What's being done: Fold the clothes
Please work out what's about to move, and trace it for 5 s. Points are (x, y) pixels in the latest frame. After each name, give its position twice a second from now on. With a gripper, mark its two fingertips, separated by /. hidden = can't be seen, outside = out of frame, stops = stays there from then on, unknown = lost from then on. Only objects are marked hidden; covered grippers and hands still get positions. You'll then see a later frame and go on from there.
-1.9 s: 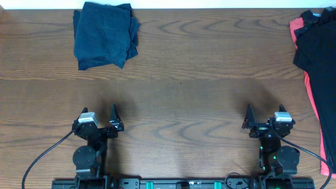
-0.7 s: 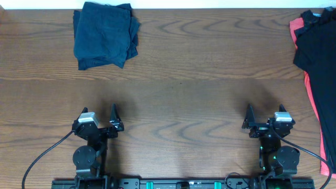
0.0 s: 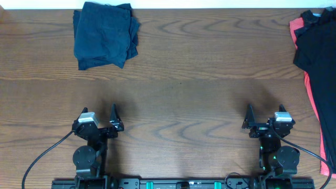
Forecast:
robot's right gripper: (251, 104)/(280, 106) (251, 104)/(280, 106) (251, 104)/(280, 106) (251, 104)/(280, 106) (251, 104)/(280, 106) (251, 104)/(280, 106) (251, 104)/(280, 106) (248, 105)/(275, 105) (246, 106)/(265, 97) (265, 87)/(295, 82) (269, 36)/(300, 41)

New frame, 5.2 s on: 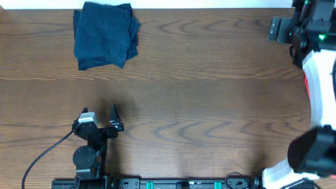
robot's right gripper: (276, 25)/(306, 28) (288, 50)/(314, 52) (295, 55)/(321, 55) (290, 56)/(315, 53) (293, 57)/(315, 54) (298, 58)/(315, 57) (305, 58)/(309, 58) (308, 54)/(313, 54) (303, 54)/(319, 55) (304, 54)/(320, 56) (302, 55)/(317, 57)

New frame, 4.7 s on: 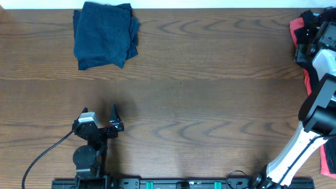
plain black shirt: (322, 81) (322, 81) (322, 81) (316, 81) (303, 81) (293, 80) (300, 79) (302, 79) stops
black jersey with printed logos: (323, 76) (323, 76) (323, 76) (321, 76) (313, 76) (304, 75) (308, 75) stops
robot's right gripper: (302, 54)/(320, 56) (305, 56)/(312, 57) (310, 57)/(310, 57) (321, 45)/(321, 45) (277, 34)/(277, 34) (259, 32)/(259, 32) (308, 41)/(308, 41) (311, 33)/(324, 37) (313, 30)/(331, 35) (316, 48)/(334, 54) (325, 50)/outside

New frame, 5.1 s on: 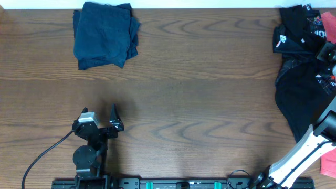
plain black shirt: (302, 79) (302, 79) (302, 79) (302, 79) (302, 79) (302, 79) (302, 78) (302, 77) (302, 75) (287, 74) (250, 74)
robot's right gripper: (324, 50)/outside (322, 56)/(324, 57) (335, 46)/outside (321, 52)/(331, 57) (320, 56)/(326, 59) (325, 51)/(331, 54) (325, 52)/(330, 55) (328, 54)/(328, 54) outside (303, 8)/(303, 8) (210, 11)/(210, 11)

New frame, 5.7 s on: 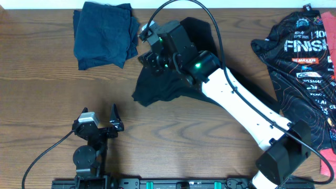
black jersey with printed logos: (305, 75) (305, 75) (305, 75) (305, 75) (307, 75) (312, 75) (317, 78) (319, 80) stops
robot's right gripper: (140, 56)/(153, 48) (226, 27)/(246, 25) (253, 47)/(272, 46) (256, 56)/(273, 55) (275, 58)/(275, 58) (305, 60)/(305, 60) outside outside (328, 51)/outside (303, 85)/(323, 107) (301, 107)/(315, 132)

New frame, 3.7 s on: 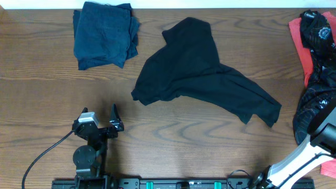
black jersey with printed logos: (319, 81) (319, 82) (319, 82) (319, 83) (319, 83) (319, 83) (322, 78) (324, 72) stops
robot's right gripper: outside (319, 60)/outside (294, 101)/(312, 123) (303, 112)/(314, 137) (293, 124)/(306, 145) (297, 129)/(304, 139) (313, 136)/(313, 136) outside outside outside outside

